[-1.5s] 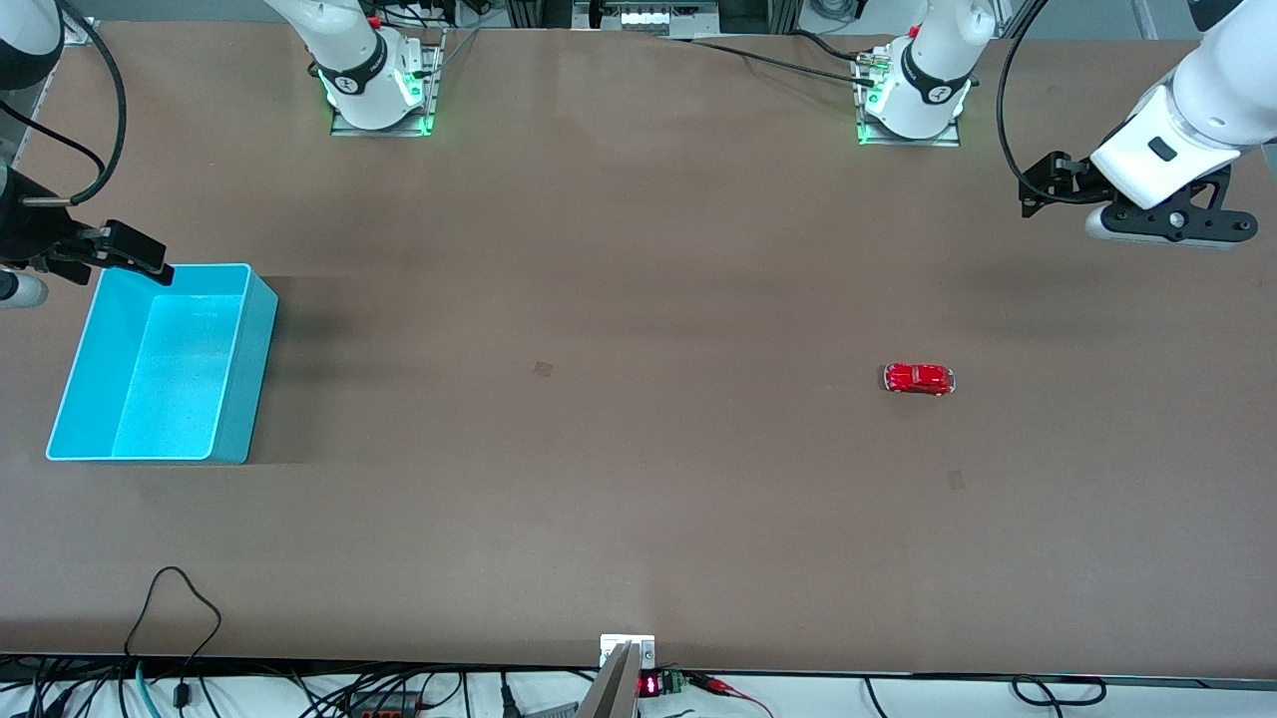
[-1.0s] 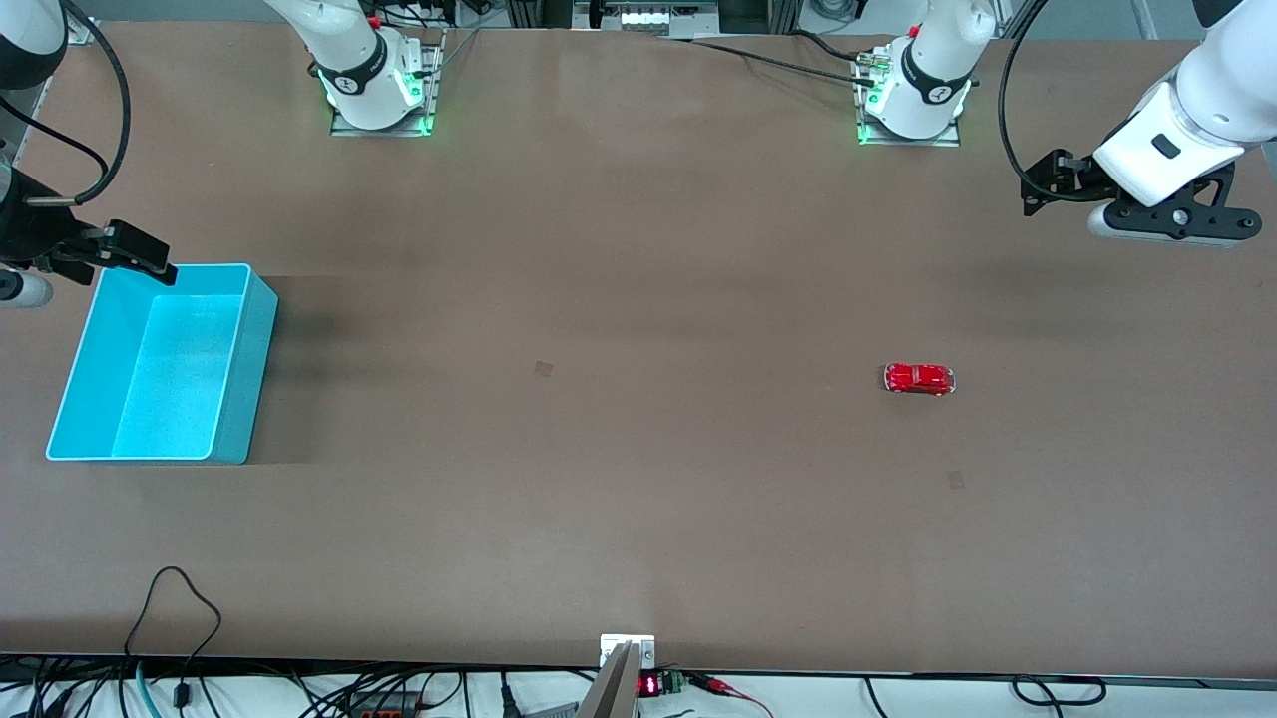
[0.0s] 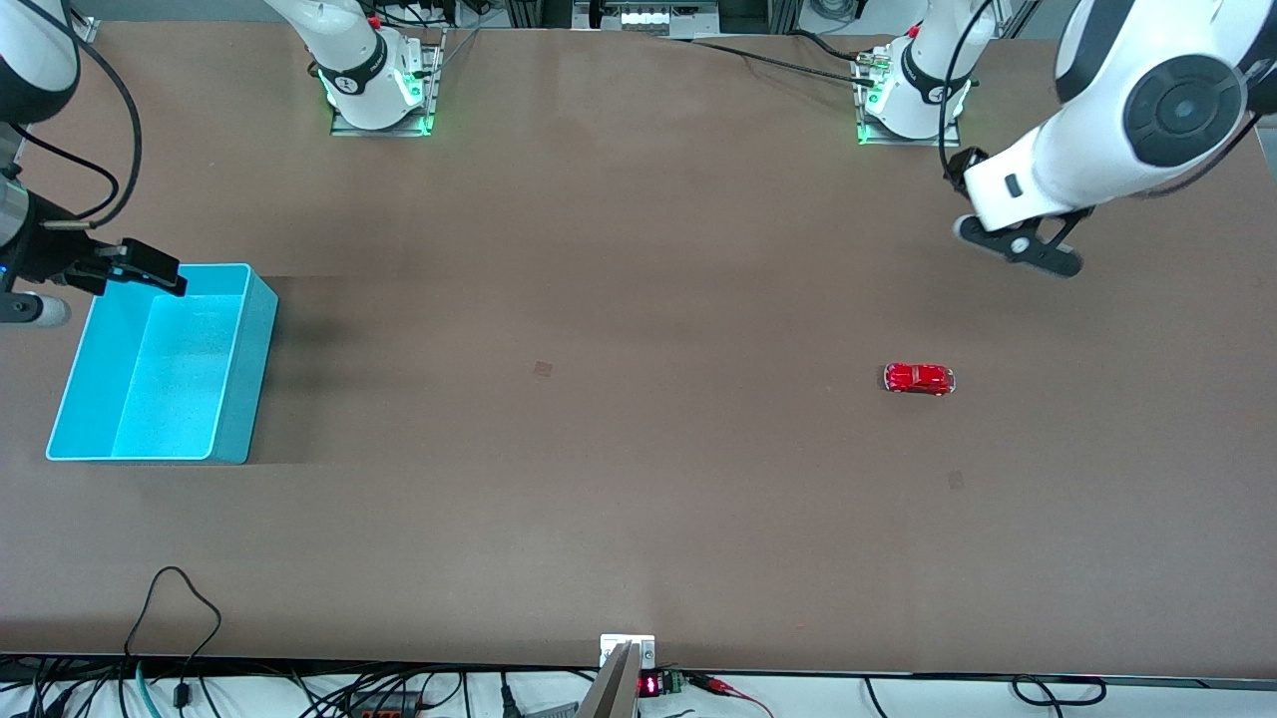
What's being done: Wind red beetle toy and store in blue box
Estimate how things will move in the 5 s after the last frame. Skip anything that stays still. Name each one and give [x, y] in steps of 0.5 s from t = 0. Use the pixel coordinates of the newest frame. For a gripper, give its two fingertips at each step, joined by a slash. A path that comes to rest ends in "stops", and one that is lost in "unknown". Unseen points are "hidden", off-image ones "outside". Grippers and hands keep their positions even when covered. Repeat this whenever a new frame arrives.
red beetle toy car: [918, 379] [918, 379] [918, 379] [918, 379] [918, 379] [923, 379] [944, 379] [994, 379] [947, 378] [815, 377] [655, 376]
robot's left gripper: [964, 183]/[1032, 207] [944, 248]/[981, 300] [945, 318]/[956, 371] [922, 336]/[931, 383] [918, 352]/[923, 383] [921, 362]/[925, 381] [939, 363]/[945, 382] [1008, 363]/[1013, 383] [1011, 360]/[1019, 390] [1040, 333]/[1055, 386] [1049, 297]/[1078, 351]
robot's right gripper: [106, 288]/[179, 289] [125, 299]/[195, 299] [135, 304]/[204, 304] stops

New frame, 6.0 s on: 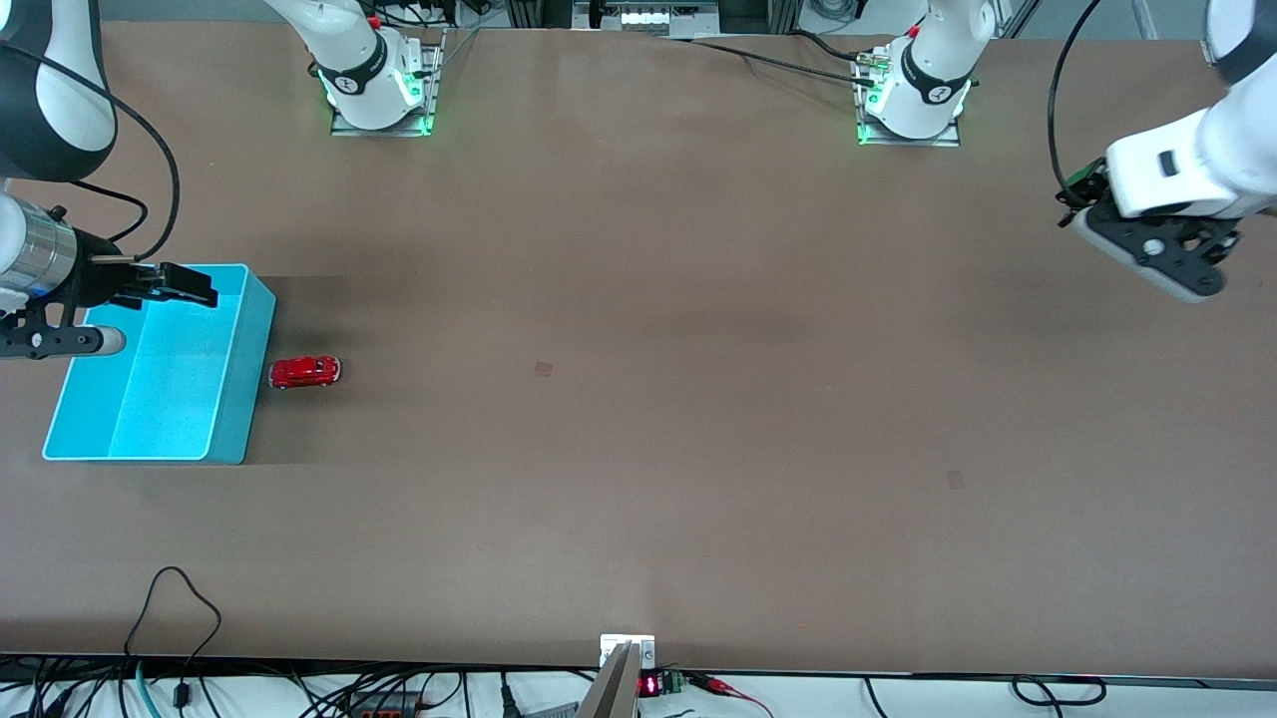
robot's left gripper: [1069, 222]/[1139, 264] [1092, 234]/[1181, 254] [1072, 238]/[1154, 245] [1054, 227]/[1133, 231] [1050, 227]/[1128, 231] [1033, 225]/[1112, 231] stops
robot's right gripper: [143, 302]/[211, 300] [164, 290]/[232, 283] [182, 283]/[247, 272] [254, 325]/[303, 289] [263, 362]/[289, 311] [280, 378]/[297, 327] [286, 384]/[295, 335] [300, 388]/[307, 340] [308, 391]/[316, 344] [304, 391]/[313, 344] [308, 386]/[314, 354]

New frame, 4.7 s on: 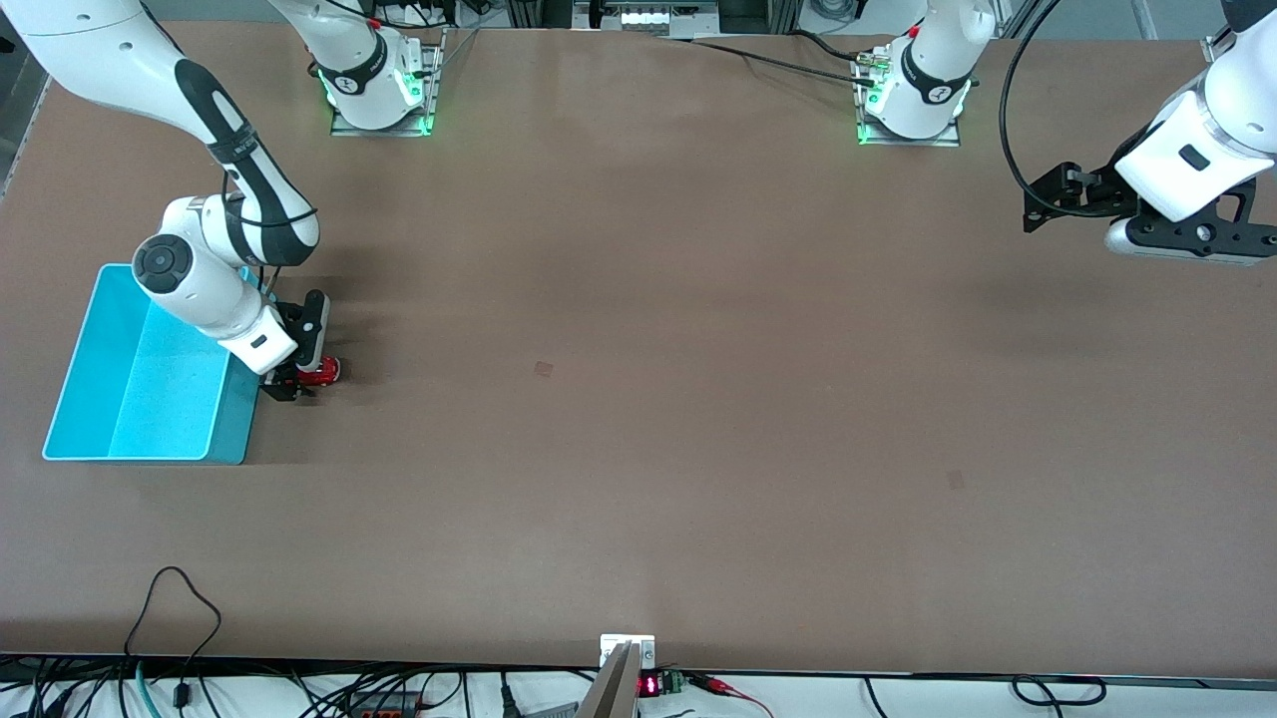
red beetle toy car: [305, 371] [305, 371] [317, 372] [312, 367] [234, 344] [155, 320] [175, 318] [202, 320] stops
robot's right gripper: [303, 392]/[312, 345] [309, 383]/[314, 359] [312, 387]/[320, 363] [318, 383]/[338, 361] [216, 351]/[248, 339] [134, 320]/[166, 316] [168, 326]/[195, 326] [189, 325]/[213, 326] [189, 326]/[215, 328] [160, 332]/[209, 334] [61, 331]/[124, 327]

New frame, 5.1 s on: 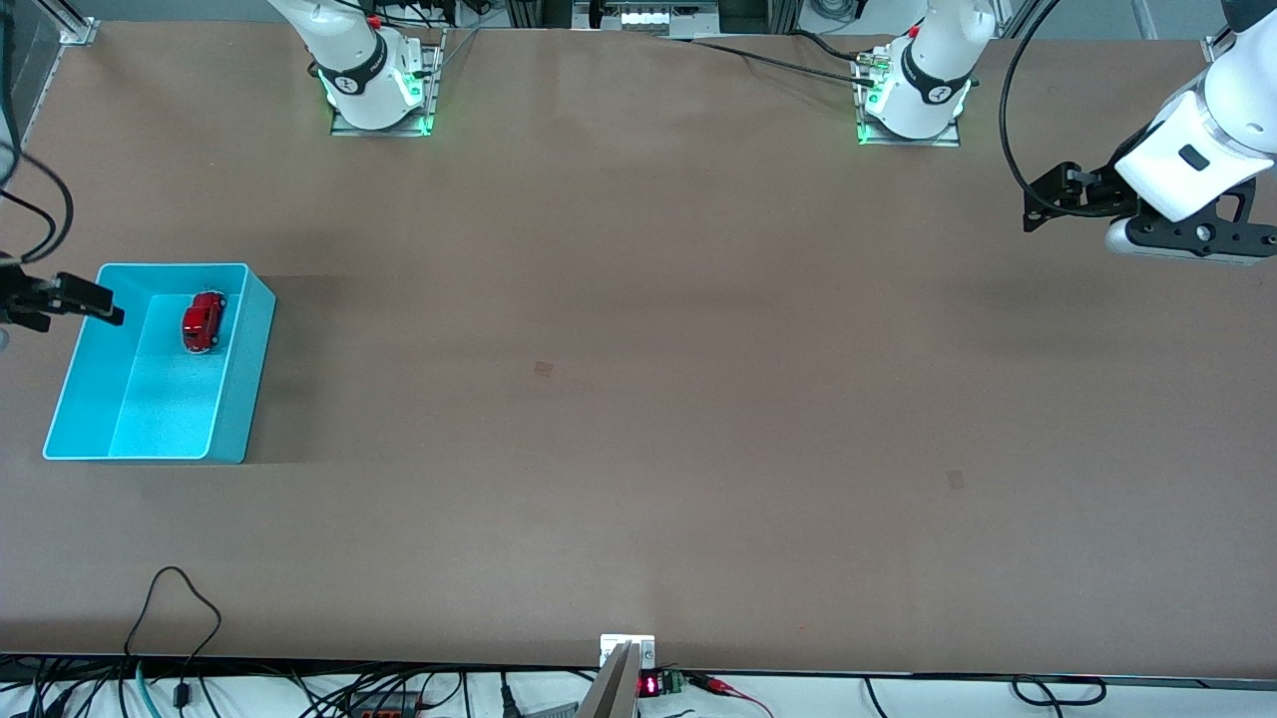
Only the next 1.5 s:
robot's right gripper: [52, 325]/[120, 319] [32, 250]/[112, 243] [23, 230]/[105, 224] [48, 238]/[128, 231]

